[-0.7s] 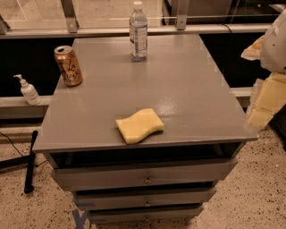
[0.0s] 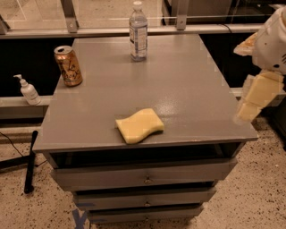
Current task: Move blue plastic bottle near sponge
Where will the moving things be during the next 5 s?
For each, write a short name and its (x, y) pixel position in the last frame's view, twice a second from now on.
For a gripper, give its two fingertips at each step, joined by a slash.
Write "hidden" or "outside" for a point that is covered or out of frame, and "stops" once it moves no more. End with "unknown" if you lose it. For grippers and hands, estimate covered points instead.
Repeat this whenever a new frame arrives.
clear plastic bottle with blue label: (139, 33) (139, 33) (139, 33) (139, 33) (139, 33) (139, 33) (139, 33) (137, 33) (136, 32) (139, 32) (147, 37)
robot gripper with yellow fingers: (237, 121)/(234, 51) (207, 93)/(214, 33) (176, 66)/(194, 15) (156, 54)/(172, 17) (142, 50)/(157, 20) (131, 47)/(145, 21) (124, 46)/(137, 24) (125, 44)/(136, 25) (126, 41)/(134, 27) (130, 40)/(136, 28) (138, 45)/(144, 32)

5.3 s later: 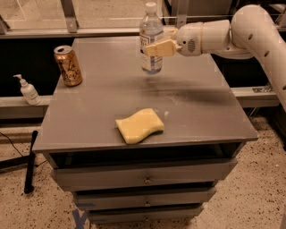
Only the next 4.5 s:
clear plastic bottle with blue label: (151, 41) (147, 49) (143, 54) (140, 61) (142, 69) (145, 75) (146, 80) (146, 80) (147, 78) (147, 78)
robot gripper with yellow fingers: (143, 50)/(148, 36) (138, 56)/(143, 43) (133, 62)/(139, 48) (130, 69)/(136, 56) (132, 78)/(137, 63) (137, 85)/(141, 69) (137, 91)/(142, 76) (137, 91)/(142, 76) (139, 93)/(144, 76) (138, 105)/(149, 71)

